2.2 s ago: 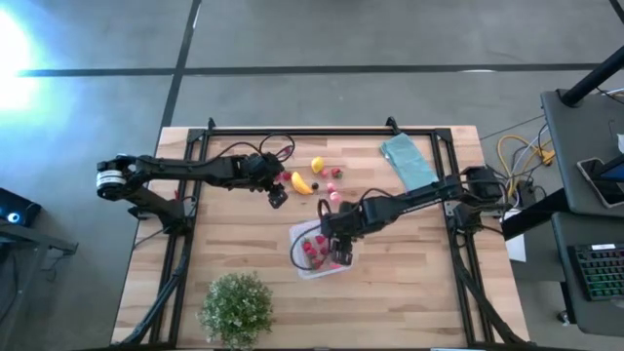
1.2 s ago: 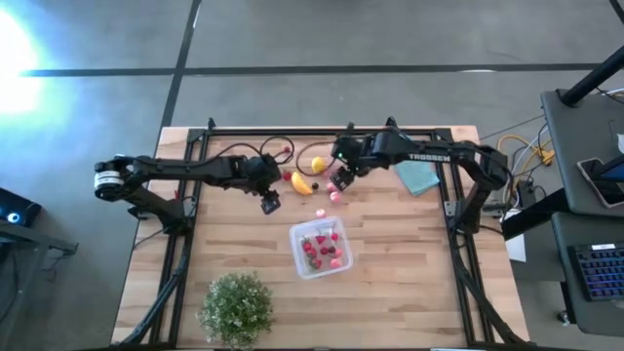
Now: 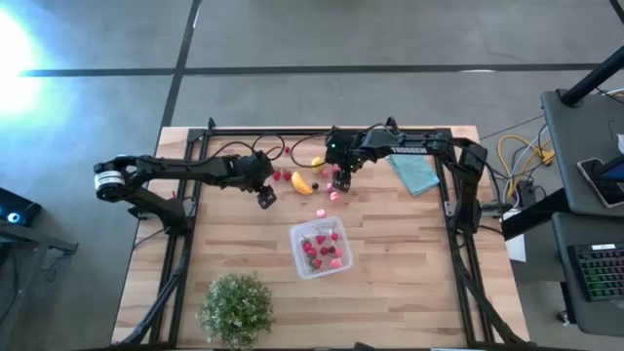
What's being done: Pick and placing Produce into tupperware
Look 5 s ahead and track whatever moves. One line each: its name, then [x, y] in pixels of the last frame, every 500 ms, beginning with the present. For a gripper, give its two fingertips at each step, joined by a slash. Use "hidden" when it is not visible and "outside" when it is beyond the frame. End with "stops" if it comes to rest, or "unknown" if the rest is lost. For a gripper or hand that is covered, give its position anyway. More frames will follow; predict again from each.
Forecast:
robot's right gripper: [336, 178]/[340, 167] [335, 180]/[340, 169] [331, 174]/[335, 163] [334, 177]/[337, 166] [334, 177]/[336, 166] [334, 177]/[336, 169] [333, 172]/[336, 165] [328, 218]/[329, 209] [330, 244]/[333, 233] [331, 207]/[340, 194] [338, 203]/[339, 189]

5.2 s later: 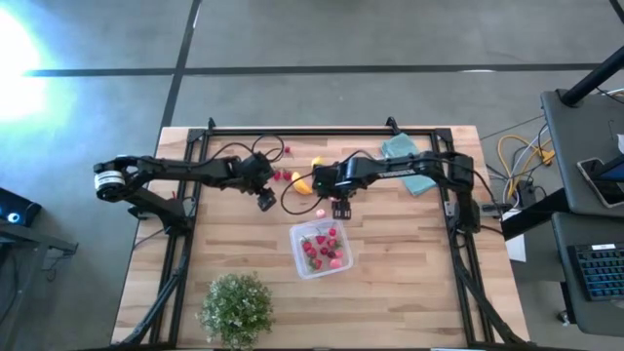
robot's left gripper: [268, 183]/[274, 193] [267, 185]/[273, 194] [268, 184]/[274, 194] [268, 184]/[274, 194] [268, 184]/[274, 194] [276, 178]/[282, 188] [284, 170]/[291, 180] [285, 169]/[292, 179] [287, 167]/[293, 177] [294, 177]/[298, 187] [294, 177]/[297, 187]
robot's right gripper: [337, 204]/[337, 190] [333, 205]/[334, 193] [334, 206]/[334, 195] [334, 201]/[335, 195] [328, 195]/[329, 187] [326, 233]/[326, 224] [328, 244]/[330, 234] [323, 217]/[331, 207] [326, 197]/[331, 185] [333, 197]/[334, 184] [332, 201]/[331, 188]

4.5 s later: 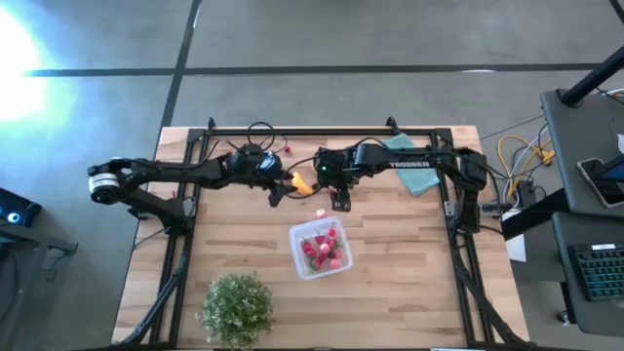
robot's left gripper: [294, 177]/[298, 187] [294, 177]/[297, 187] [294, 176]/[297, 186] [293, 176]/[296, 186] [286, 177]/[290, 188] [285, 174]/[289, 184] [284, 172]/[288, 183] [282, 174]/[286, 185] [282, 175]/[286, 186] [284, 172]/[288, 183] [273, 174]/[277, 185]
robot's right gripper: [333, 197]/[334, 184] [332, 201]/[331, 188] [331, 201]/[330, 188] [331, 193]/[332, 181] [329, 189]/[330, 178] [328, 191]/[329, 180] [329, 191]/[330, 184] [330, 188]/[331, 184] [328, 225]/[329, 220] [327, 242]/[330, 232] [321, 216]/[328, 203]

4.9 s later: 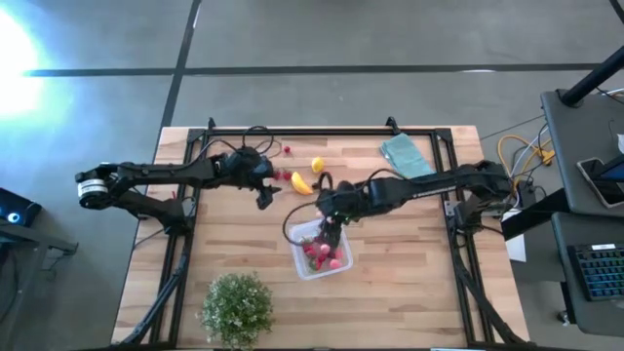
red strawberry: [277, 175] hidden hidden hidden hidden hidden hidden hidden [307, 257] stops
robot's left gripper: [277, 175]/[281, 187] [269, 166]/[278, 172] [272, 170]/[280, 178] [274, 166]/[282, 173] [274, 169]/[279, 174] [288, 180]/[291, 185] [303, 232]/[303, 240] [316, 234]/[320, 245] [286, 202]/[293, 214] [259, 183]/[269, 193] [255, 184]/[266, 193]
robot's right gripper: [319, 224]/[326, 211] [341, 175]/[351, 163] [349, 157]/[359, 145] [348, 158]/[359, 146] [348, 157]/[359, 146] [348, 158]/[359, 146] [355, 165]/[366, 154] [355, 171]/[365, 156] [340, 194]/[345, 179] [323, 204]/[333, 197] [319, 216]/[330, 209]

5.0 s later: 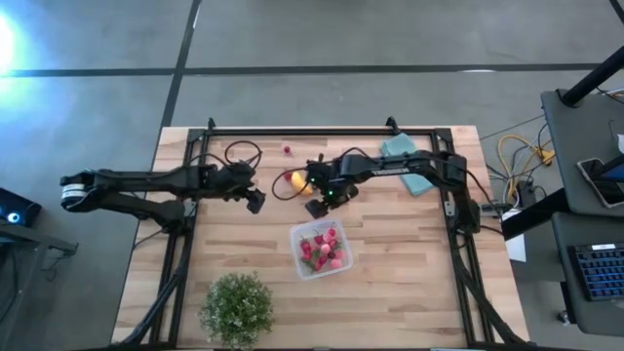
robot's left gripper: [255, 184]/[266, 193] [256, 184]/[266, 193] [256, 184]/[266, 193] [257, 183]/[267, 192] [261, 184]/[271, 194] [264, 185]/[274, 195] [275, 198]/[284, 206] [278, 191]/[286, 201] [274, 182]/[282, 193] [273, 174]/[282, 185] [274, 177]/[283, 187]
robot's right gripper: [319, 216]/[330, 209] [313, 216]/[324, 210] [316, 220]/[325, 213] [317, 217]/[322, 214] [317, 204]/[321, 200] [330, 243]/[332, 236] [329, 253]/[331, 238] [328, 190]/[338, 178] [321, 182]/[327, 170] [326, 179]/[330, 166] [325, 178]/[328, 168]

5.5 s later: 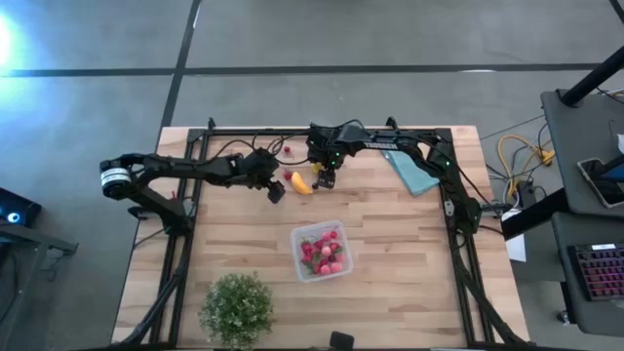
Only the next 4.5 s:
yellow lemon: [317, 166] [317, 166] [317, 166] [315, 166] [308, 162] [299, 151] [299, 143] stops

